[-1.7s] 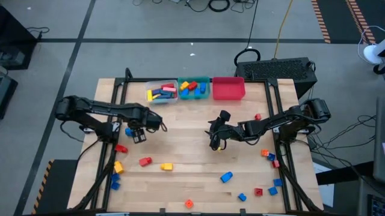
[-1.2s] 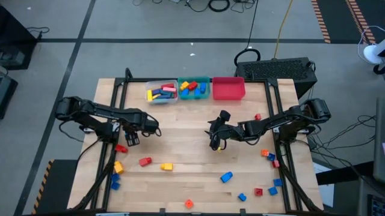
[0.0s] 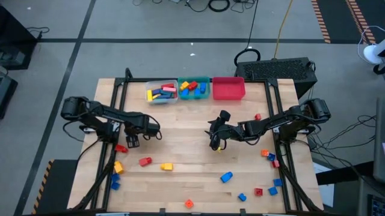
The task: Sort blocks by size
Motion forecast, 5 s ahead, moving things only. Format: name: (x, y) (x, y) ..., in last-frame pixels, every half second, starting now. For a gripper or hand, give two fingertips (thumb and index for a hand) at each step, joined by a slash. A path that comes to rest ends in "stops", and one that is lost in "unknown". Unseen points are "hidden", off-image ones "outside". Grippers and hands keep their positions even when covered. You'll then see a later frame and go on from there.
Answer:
large blue block: hidden hidden hidden hidden (184, 88) (188, 85) (190, 89) (192, 93) stops
robot's left gripper: (128, 127)/(129, 136) (129, 131)/(129, 138) (136, 132)/(138, 137) (165, 113)/(167, 118) (184, 88)/(187, 93) (188, 83)/(191, 87) (186, 84)/(192, 92) (165, 106)/(170, 116) (136, 126)/(140, 137) (125, 138)/(128, 149) (123, 142)/(126, 153)
robot's right gripper: (205, 130)/(208, 123) (205, 130)/(208, 123) (205, 130)/(208, 123) (205, 130)/(208, 123) (205, 130)/(208, 123) (205, 130)/(208, 122) (205, 130)/(207, 123) (200, 133)/(202, 125) (199, 120)/(201, 112) stops

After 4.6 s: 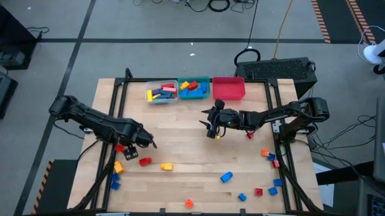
large red block: (121, 148) (121, 148) (121, 148) (123, 147) (126, 146) hidden hidden (187, 89) (190, 87) (193, 89) (193, 89)
robot's left gripper: (124, 140)/(128, 151) (122, 143)/(124, 154) (121, 140)/(119, 152) (120, 143)/(119, 149) (128, 142)/(129, 148) (157, 131)/(158, 136) (177, 105)/(178, 109) (184, 85)/(186, 90) (184, 83)/(189, 90) (180, 85)/(184, 93) (171, 109)/(174, 118)

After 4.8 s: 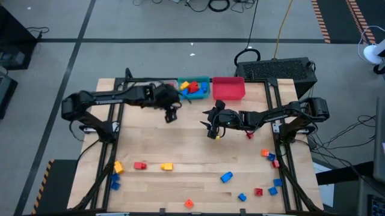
robot's left gripper: (174, 99)/(177, 108) (165, 125)/(167, 135) (153, 142)/(155, 153) (133, 161)/(138, 170) (122, 164)/(128, 173) (118, 167)/(122, 176) (115, 163)/(120, 171) (115, 163)/(117, 166) (125, 161)/(125, 161) (141, 145)/(141, 145) (165, 125)/(165, 125)

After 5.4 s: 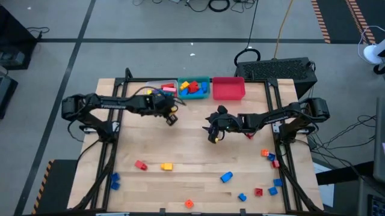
large yellow block: (173, 109) (176, 91) (186, 86) (191, 84) (192, 84) (189, 86) (185, 87) stops
robot's left gripper: (171, 110)/(171, 110) (175, 90)/(175, 91) (186, 83)/(186, 84) (189, 83)/(190, 83) (188, 80)/(191, 84) (185, 77)/(189, 82) (180, 88)/(182, 93) (169, 121)/(169, 128) (167, 148)/(166, 155) (168, 161)/(168, 168) (168, 164)/(168, 171)
robot's right gripper: (202, 127)/(205, 120) (202, 133)/(205, 126) (204, 134)/(208, 127) (205, 134)/(209, 127) (206, 135)/(210, 129) (205, 136)/(209, 129) (206, 137)/(210, 131) stops

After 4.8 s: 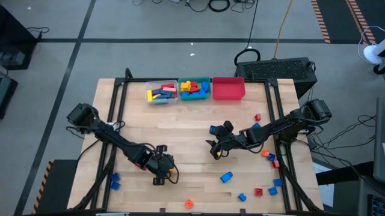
large yellow block: (167, 167) hidden hidden hidden (194, 83) (196, 84) (196, 86) (196, 91) stops
human hand: outside outside outside outside outside outside (176, 213)/(173, 206) (171, 211)/(166, 203) (168, 211)/(161, 206) outside outside
robot's left gripper: (170, 164)/(170, 172) (169, 165)/(168, 172) (178, 148)/(178, 153) (192, 108)/(192, 113) (194, 85)/(196, 90) (197, 82)/(199, 87) (196, 81)/(198, 85) (193, 76)/(198, 85) (191, 81)/(196, 88) (165, 109)/(169, 116) (155, 129)/(157, 137)

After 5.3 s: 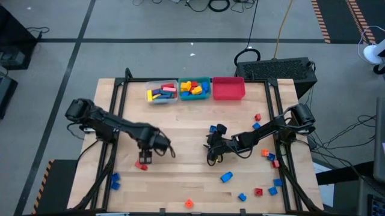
large red block: (141, 165) hidden hidden hidden hidden (185, 98) (186, 90) (193, 85) stops
small blue cube: (213, 129) (213, 129) (213, 129) (213, 129) (213, 129) (213, 129) (213, 129) hidden (217, 122) stops
human hand: outside outside outside outside outside outside outside (170, 206)/(170, 202) (166, 209)/(163, 205) outside outside
robot's left gripper: (146, 144)/(146, 153) (143, 161)/(141, 170) (139, 160)/(136, 169) (143, 158)/(141, 166) (158, 146)/(157, 151) (183, 111)/(184, 116) (188, 87)/(190, 92) (193, 83)/(194, 88) (188, 78)/(191, 83) (191, 82)/(193, 87) (202, 96)/(203, 103)
robot's right gripper: (203, 144)/(206, 137) (203, 144)/(206, 136) (203, 144)/(206, 136) (203, 144)/(205, 136) (202, 142)/(205, 135) (202, 141)/(205, 134) (205, 142)/(209, 135) (212, 128)/(217, 121) (231, 121)/(236, 116) (244, 139)/(247, 132) (233, 167)/(229, 159)

